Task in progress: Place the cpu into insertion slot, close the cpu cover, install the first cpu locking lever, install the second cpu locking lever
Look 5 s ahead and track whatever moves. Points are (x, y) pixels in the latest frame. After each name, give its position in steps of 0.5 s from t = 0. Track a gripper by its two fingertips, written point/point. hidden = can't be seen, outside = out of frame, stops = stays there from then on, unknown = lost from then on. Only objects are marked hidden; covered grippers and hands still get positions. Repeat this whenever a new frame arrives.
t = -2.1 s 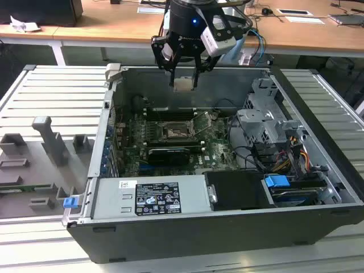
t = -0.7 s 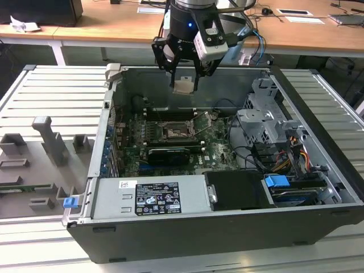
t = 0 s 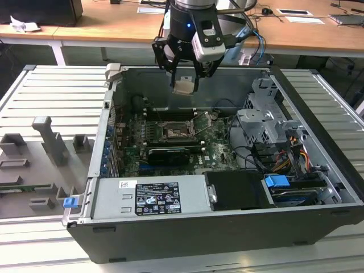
gripper: (194, 92)/(175, 88) (194, 92)/(175, 89) (194, 93)/(176, 89) (194, 94)/(175, 90) (194, 95)/(176, 90) (194, 96)/(176, 90) (195, 96)/(177, 91) (195, 97)/(177, 91) (195, 98)/(178, 91) stops

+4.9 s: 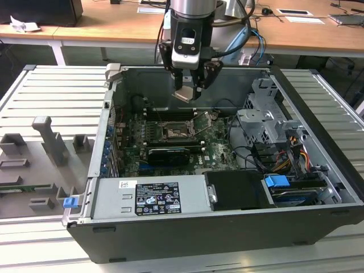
gripper: (195, 100)/(180, 92) (195, 101)/(180, 92) (195, 102)/(181, 93) (194, 104)/(183, 94) (194, 105)/(184, 94) (194, 106)/(184, 95) (193, 107)/(185, 95) (193, 107)/(186, 96) stops

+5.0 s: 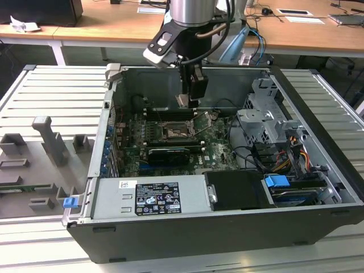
silver cpu chip: (187, 101) (186, 102) (186, 104) (186, 106) (185, 109) (185, 111) (185, 112) (185, 113) stops
gripper: (192, 109)/(187, 97) (191, 111)/(188, 99) (191, 114)/(187, 101) (191, 115)/(187, 103) (191, 118)/(187, 106) (190, 120)/(187, 108) (190, 121)/(187, 109) (190, 122)/(186, 110) stops

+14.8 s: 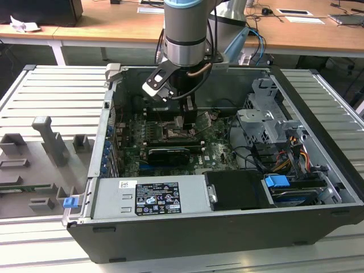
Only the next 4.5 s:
silver cpu chip: (183, 122) (182, 122) (181, 123) (181, 123) (180, 123) (180, 123) (179, 124) (178, 125) stops
gripper: (187, 130)/(184, 118) (186, 131)/(183, 119) (185, 131)/(183, 119) (185, 131)/(183, 120) (184, 131)/(183, 120) (182, 132)/(181, 120) (182, 133)/(180, 121) (180, 134)/(178, 122) stops

